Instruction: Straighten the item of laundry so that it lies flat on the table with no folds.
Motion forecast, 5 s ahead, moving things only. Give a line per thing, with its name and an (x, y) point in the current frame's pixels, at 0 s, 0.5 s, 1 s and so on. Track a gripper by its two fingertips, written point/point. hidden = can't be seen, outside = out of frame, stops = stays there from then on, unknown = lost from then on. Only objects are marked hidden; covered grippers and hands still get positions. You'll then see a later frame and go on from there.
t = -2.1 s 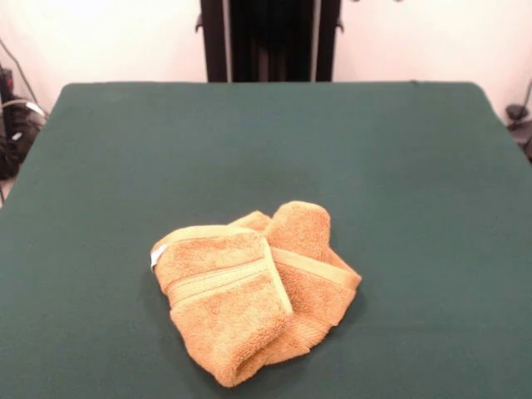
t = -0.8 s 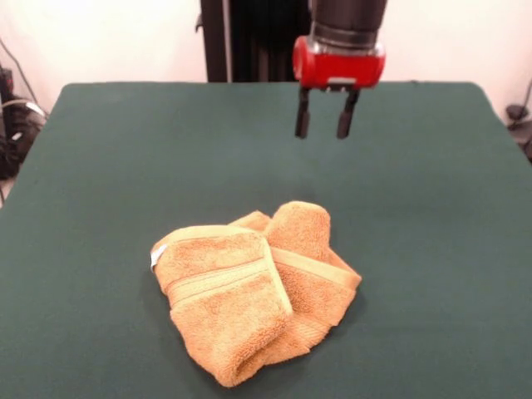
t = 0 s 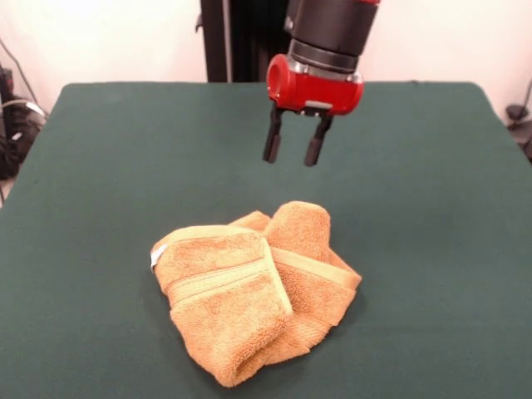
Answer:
gripper: (306, 162)/(277, 159) (301, 177)/(272, 172) (298, 217)/(268, 212) (285, 248)/(255, 245) (257, 258)/(227, 255) (251, 264)/(221, 262) (240, 273)/(207, 270) (249, 270)/(215, 267) (267, 270)/(234, 268) (263, 271)/(231, 269) (260, 278)/(229, 276)

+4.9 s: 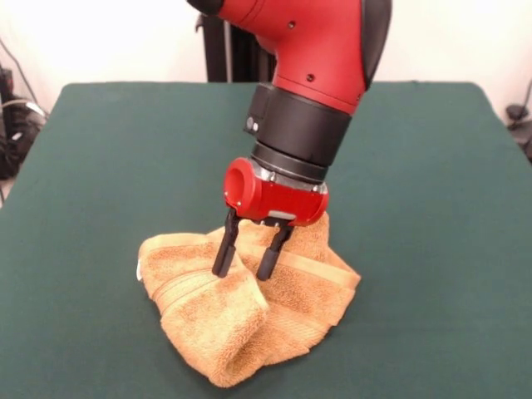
orange towel: (249, 290) (249, 289) (249, 289) (246, 288) (242, 287) stops
gripper: (260, 276)/(229, 273) (255, 287)/(226, 285) (253, 289)/(224, 287) (225, 280)/(189, 275) (203, 273)/(166, 267) (194, 275)/(194, 275) (221, 280)/(221, 280) (235, 281)/(235, 281) (247, 257)/(247, 257) (255, 248)/(246, 248) (311, 242)/(273, 244)

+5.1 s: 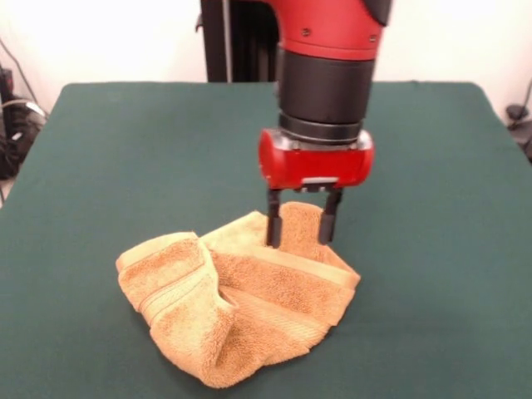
gripper: (319, 240)/(282, 242) (338, 237)/(305, 239) (313, 242)/(278, 241) (281, 243)/(244, 239) (269, 248)/(232, 244) (221, 261)/(184, 258) (201, 273)/(164, 271) (176, 274)/(137, 271) (176, 272)/(136, 269) (217, 271)/(179, 269) (280, 267)/(245, 267)

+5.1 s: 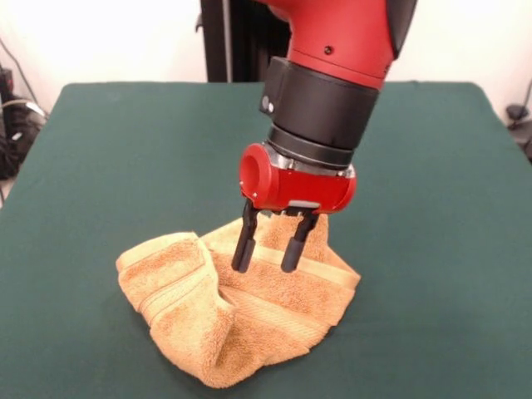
orange towel: (241, 291) (241, 291) (241, 291) (241, 291) (239, 290) (237, 290) (236, 289) (232, 287) (222, 281) stops
gripper: (283, 267)/(248, 267) (279, 268)/(245, 268) (262, 264)/(227, 263) (237, 258)/(202, 256) (233, 277)/(200, 277) (230, 287)/(198, 287) (228, 287)/(196, 287) (208, 286)/(176, 286) (177, 285)/(162, 284) (169, 291)/(169, 291) (166, 295)/(166, 295)

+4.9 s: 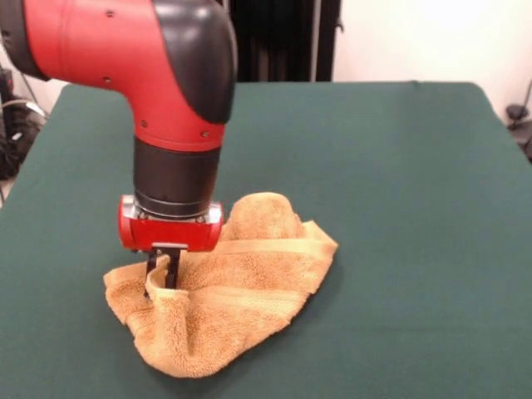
orange towel: (219, 281) (233, 281) (253, 274) (272, 267) (289, 263) (308, 256) (323, 248) (340, 246) (358, 244) (369, 241) (374, 237)
gripper: (166, 296)/(166, 296) (190, 274)/(190, 274) (223, 255)/(223, 255) (245, 241)/(245, 241) (261, 231)/(261, 231) (282, 222)/(282, 222) (300, 208)/(300, 208) (322, 210)/(322, 210) (338, 205)/(338, 205) (358, 196)/(358, 196) (360, 192)/(360, 192)

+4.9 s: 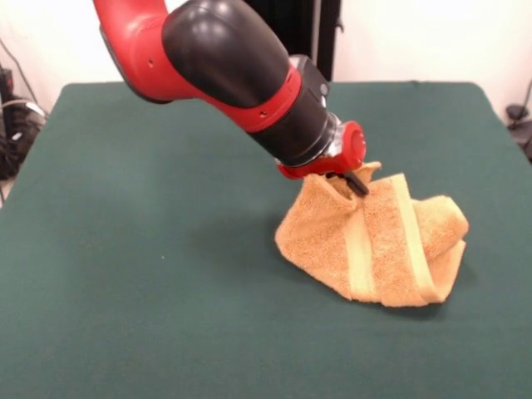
orange towel: (375, 238) (368, 235) (367, 235) (367, 234) (366, 232) (366, 229) (363, 227) (356, 227) stops
gripper: (360, 192)/(360, 192) (345, 194)/(345, 194) (335, 200)/(335, 200) (331, 201)/(331, 201) (326, 200)/(326, 200) (320, 199)/(320, 199) (310, 199)/(310, 199) (310, 195)/(285, 200) (287, 202)/(285, 203) (285, 203)/(285, 203) (301, 198)/(282, 203)

